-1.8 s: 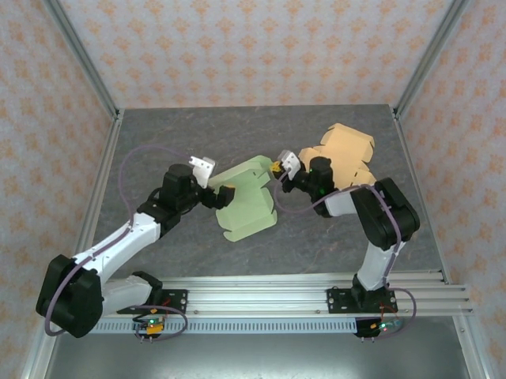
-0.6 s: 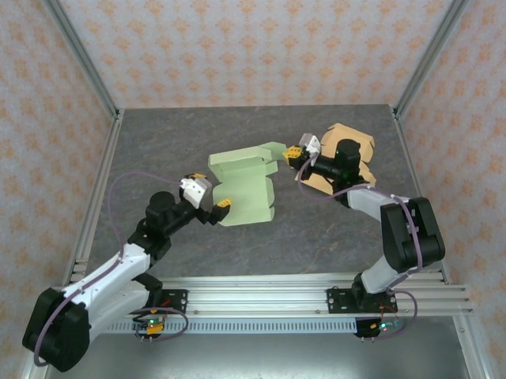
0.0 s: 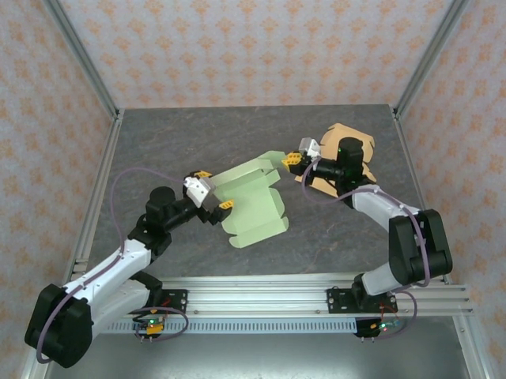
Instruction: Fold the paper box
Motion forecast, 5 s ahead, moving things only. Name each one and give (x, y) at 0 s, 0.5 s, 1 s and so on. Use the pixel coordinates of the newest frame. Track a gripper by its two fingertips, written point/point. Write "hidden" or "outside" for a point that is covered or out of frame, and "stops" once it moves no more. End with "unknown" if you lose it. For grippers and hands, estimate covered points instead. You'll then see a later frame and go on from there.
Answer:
green paper box: (250, 198) (257, 205) (258, 201) (255, 201) (256, 212) (256, 213) (255, 214) (255, 213) (257, 206) (259, 198) (262, 195)
robot's left gripper: (212, 177)/(232, 199) (222, 183)/(235, 202) (226, 187)/(233, 197) (222, 186)/(229, 195) (229, 192)/(234, 201) (230, 195)/(236, 205) (228, 191)/(234, 201) (228, 190)/(235, 198) (230, 189)/(237, 197) (231, 183)/(238, 189) (231, 182)/(239, 188)
robot's right gripper: (283, 161)/(283, 160) (283, 163)/(283, 163) (279, 159)/(279, 158) (290, 163)/(293, 155) (289, 180)/(292, 164) (278, 196)/(277, 185) (277, 199)/(276, 186) (270, 195)/(270, 184) (261, 182)/(264, 175) (258, 164)/(263, 162) (257, 165)/(268, 157)

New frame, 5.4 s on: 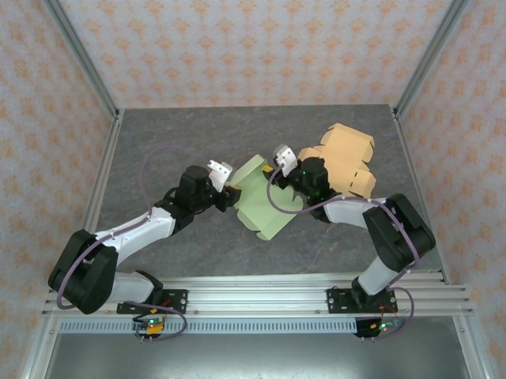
green paper box: (264, 197) (265, 197) (266, 197) (268, 197) (269, 198) (270, 199) (270, 199) (272, 202) stops
robot's left gripper: (232, 183)/(240, 189) (233, 183)/(242, 189) (235, 182)/(244, 187) (237, 183)/(246, 188) (239, 185)/(248, 190) (239, 186)/(248, 190) (240, 183)/(248, 189) (247, 187)/(254, 195) stops
robot's right gripper: (264, 165)/(275, 155) (263, 165)/(270, 158) (261, 158)/(263, 157) (270, 170)/(280, 162) (266, 172)/(275, 166) (261, 168)/(272, 162) (275, 165)/(294, 158) (280, 156)/(291, 163) (280, 166)/(292, 172) (282, 166)/(292, 171) (284, 172)/(295, 177)

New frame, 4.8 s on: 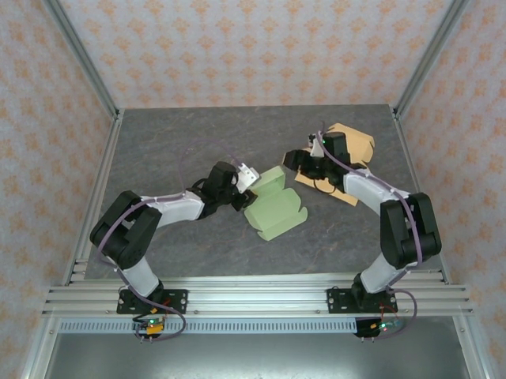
green paper box: (274, 204) (278, 200) (279, 185) (280, 170) (282, 168) (280, 167) (271, 179) (268, 181) (266, 183) (266, 184) (268, 187)
robot's left gripper: (248, 186)/(255, 194) (251, 184)/(258, 191) (254, 185)/(262, 188) (248, 174)/(256, 172) (250, 171)/(258, 168) (240, 178)/(257, 170) (205, 169)/(225, 161) (209, 179)/(229, 175) (230, 163)/(250, 169) (242, 162)/(251, 165) (249, 168)/(258, 170)
robot's right gripper: (284, 161)/(294, 166) (289, 168)/(302, 172) (298, 172)/(315, 169) (315, 157)/(336, 169) (301, 173)/(308, 180) (300, 161)/(300, 161) (282, 166)/(283, 165) (271, 165)/(282, 151) (293, 186)/(311, 185) (287, 172)/(298, 172) (285, 175)/(297, 177)

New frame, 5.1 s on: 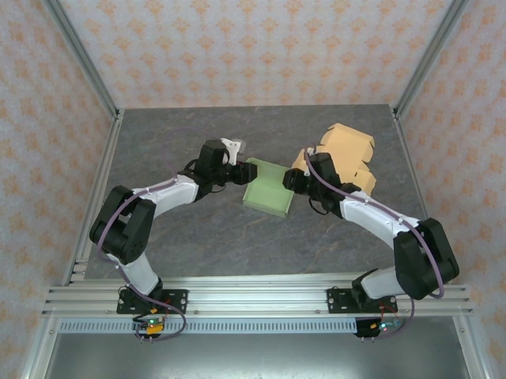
green paper box: (269, 188) (271, 190) (273, 196) (273, 197) (273, 197) (275, 196) (273, 199) (275, 206) (276, 210) stops
robot's left gripper: (249, 169)/(258, 170) (251, 179)/(260, 178) (242, 199)/(256, 198) (216, 180)/(239, 177) (233, 177)/(249, 158) (252, 178)/(261, 164) (250, 191)/(259, 180) (242, 203)/(253, 195) (251, 197)/(260, 186) (258, 197)/(267, 185) (239, 200)/(256, 188)
robot's right gripper: (287, 178)/(298, 180) (286, 182)/(293, 185) (291, 203)/(301, 206) (310, 185)/(331, 197) (301, 156)/(311, 181) (291, 160)/(297, 182) (291, 178)/(299, 198) (296, 180)/(306, 201) (294, 180)/(304, 199) stops

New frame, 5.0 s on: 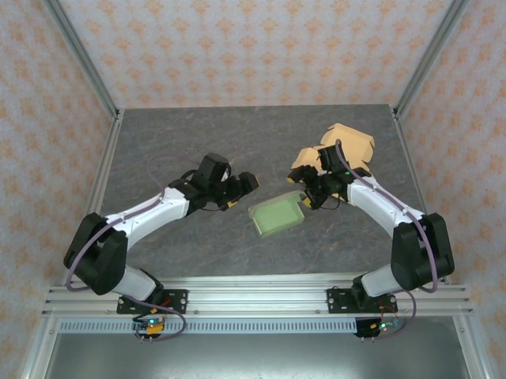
green paper box: (277, 213) (279, 212) (282, 209) (281, 207) (280, 207) (279, 204) (278, 198) (278, 192) (276, 190) (273, 190) (270, 192)
robot's left gripper: (239, 199)/(256, 187) (253, 206)/(266, 192) (264, 211)/(276, 198) (258, 214)/(276, 199) (244, 205)/(263, 191) (218, 200)/(237, 185) (219, 197)/(241, 186) (243, 195)/(265, 182) (253, 195)/(273, 178) (240, 179)/(262, 165) (246, 184)/(267, 168)
robot's right gripper: (290, 181)/(303, 199) (289, 183)/(300, 200) (288, 185)/(298, 200) (289, 185)/(301, 201) (286, 188)/(292, 199) (276, 189)/(277, 191) (264, 160)/(271, 186) (303, 160)/(322, 181) (286, 158)/(302, 172) (281, 160)/(295, 174) (274, 166)/(287, 181)

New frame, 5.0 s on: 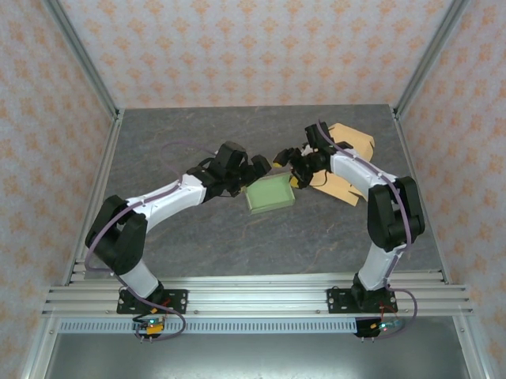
green paper box: (270, 193) (274, 190) (277, 189) (279, 188) (280, 188) (282, 190) (281, 191) (281, 193) (279, 193) stops
robot's left gripper: (246, 184)/(267, 168) (252, 183)/(270, 167) (257, 187)/(274, 172) (261, 187)/(276, 173) (260, 190)/(278, 179) (254, 190)/(275, 184) (239, 196)/(260, 194) (241, 193)/(260, 192) (247, 196)/(258, 194) (250, 194)/(256, 191) (250, 194)/(254, 191)
robot's right gripper: (274, 166)/(287, 181) (276, 169)/(288, 182) (275, 171)/(287, 183) (278, 172)/(290, 183) (283, 176)/(299, 191) (298, 175)/(313, 186) (297, 191)/(314, 197) (297, 180)/(315, 185) (294, 179)/(309, 189) (288, 181)/(300, 193) (289, 179)/(299, 191)

